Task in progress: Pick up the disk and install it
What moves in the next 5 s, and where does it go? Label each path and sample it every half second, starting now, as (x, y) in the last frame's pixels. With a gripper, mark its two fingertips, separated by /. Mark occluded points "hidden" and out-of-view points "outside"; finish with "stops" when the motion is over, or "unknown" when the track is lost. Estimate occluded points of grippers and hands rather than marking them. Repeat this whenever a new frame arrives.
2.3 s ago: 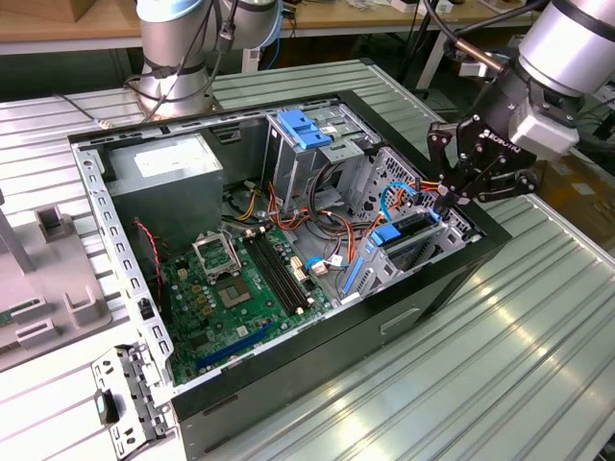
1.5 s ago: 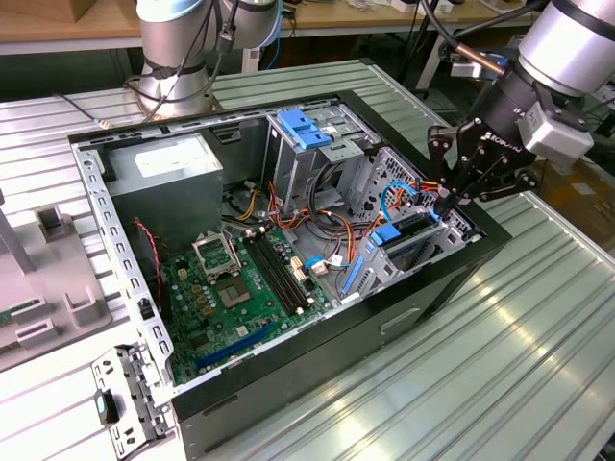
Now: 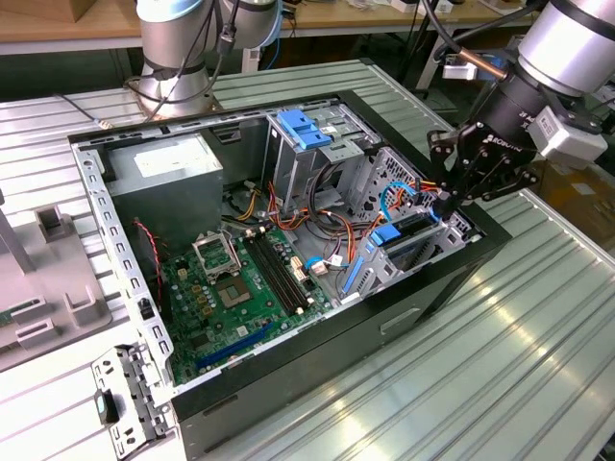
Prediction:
gripper: (441, 210)/(441, 210) (431, 207)/(451, 213) (430, 206)/(455, 212) (435, 204)/(459, 210) (442, 201)/(466, 207) (450, 197)/(473, 204) (457, 194)/(479, 200) (462, 191)/(484, 198) (466, 189)/(488, 195) (470, 187)/(492, 193) (474, 185)/(496, 191)

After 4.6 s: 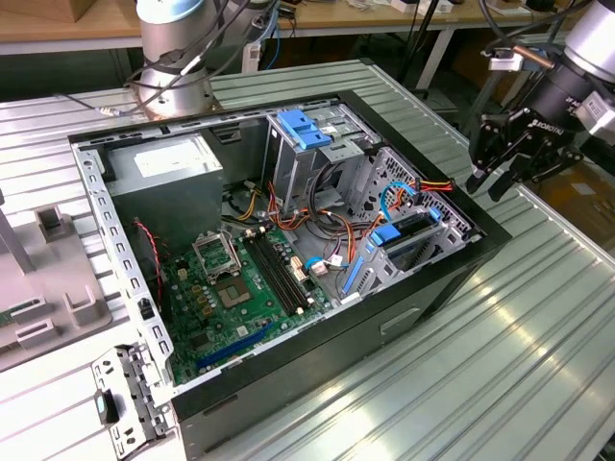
gripper: (471, 187)/(492, 193) (476, 184)/(497, 190) (479, 183)/(500, 189) (477, 183)/(498, 189) (474, 184)/(496, 190) (468, 182)/(489, 188) (460, 182)/(482, 188) (450, 178)/(472, 184) (446, 179)/(467, 185) stops

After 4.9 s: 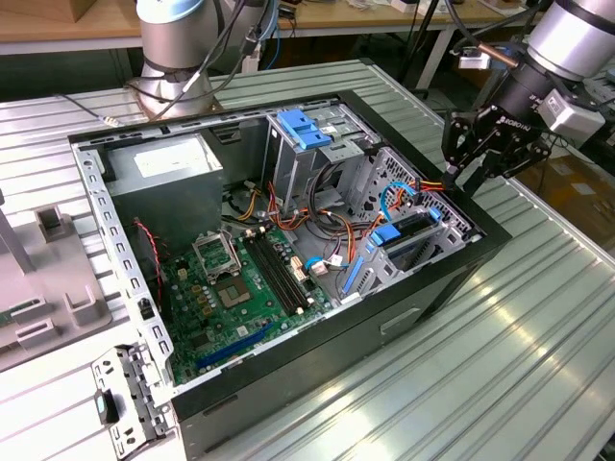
black SATA power connector with coloured wires: (452, 184) (453, 186) (454, 186) (453, 183) (453, 180) (452, 177) (452, 176) (452, 175) (450, 176) (444, 180) (436, 184)
gripper: (446, 183)/(467, 188) (449, 184)/(465, 188) (454, 185)/(459, 187) (454, 185)/(459, 187) (454, 185)/(460, 186) (453, 175)/(458, 176) (452, 172)/(456, 173) (452, 171)/(456, 173) (450, 172)/(455, 173) (446, 175)/(450, 177) (438, 180)/(443, 181)

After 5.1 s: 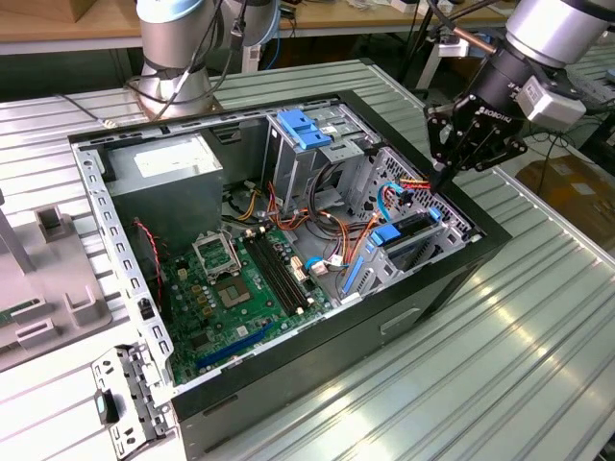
black SATA power connector with coloured wires: (434, 185) (428, 189) (422, 192) (416, 195) (412, 198) stops
gripper: (436, 181)/(441, 182) (428, 185)/(433, 186) (422, 187)/(427, 189) (417, 190)/(421, 191) (413, 195)/(418, 196) stops

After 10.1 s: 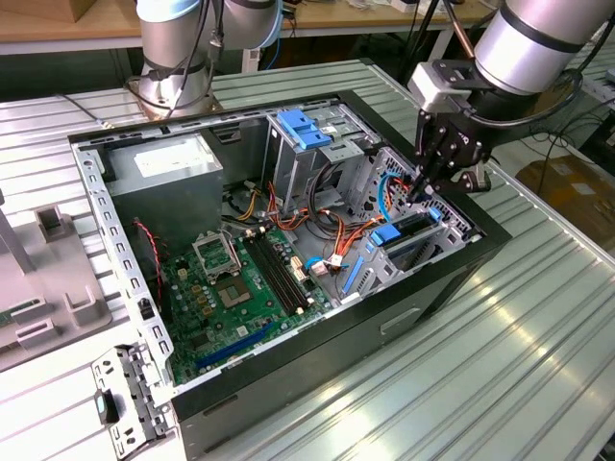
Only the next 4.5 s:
black SATA power connector with coloured wires: (412, 196) (416, 201) (418, 204) (418, 204) (418, 204) (418, 204) (418, 205) (421, 208) (424, 211) (426, 213)
gripper: (417, 192)/(420, 196) (422, 199)/(424, 203) (423, 201)/(425, 205) (423, 202)/(426, 207) (422, 203)/(425, 207) (422, 203)/(425, 207) (422, 203)/(425, 207) (423, 205)/(426, 209) (426, 208)/(429, 212) (428, 211)/(431, 215)

